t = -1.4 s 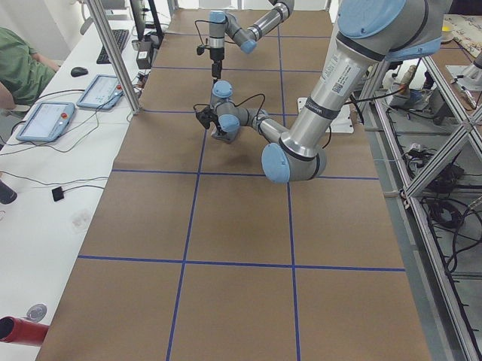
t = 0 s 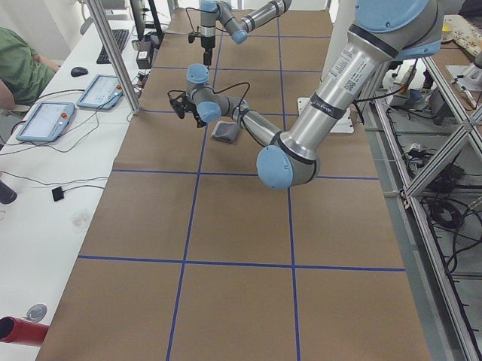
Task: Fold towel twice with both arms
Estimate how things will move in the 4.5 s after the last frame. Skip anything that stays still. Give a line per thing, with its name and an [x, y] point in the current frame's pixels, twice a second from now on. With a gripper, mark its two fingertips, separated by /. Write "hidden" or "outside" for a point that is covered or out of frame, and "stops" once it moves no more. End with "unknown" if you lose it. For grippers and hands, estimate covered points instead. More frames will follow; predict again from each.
robot's left gripper: [200, 126]/[189, 112] [182, 148]/[178, 133] [174, 186]/[178, 168] [171, 207]/[176, 187] [180, 234]/[186, 212] [189, 244]/[196, 219] [211, 261]/[215, 234] stops
robot's right gripper: [208, 72]/[210, 66] [203, 49]/[203, 41] [207, 23]/[206, 16] [214, 9]/[214, 3] [222, 8]/[221, 2] [233, 5]/outside [246, 8]/[247, 3] [248, 9]/[249, 4] [241, 6]/[242, 0] [239, 6]/outside

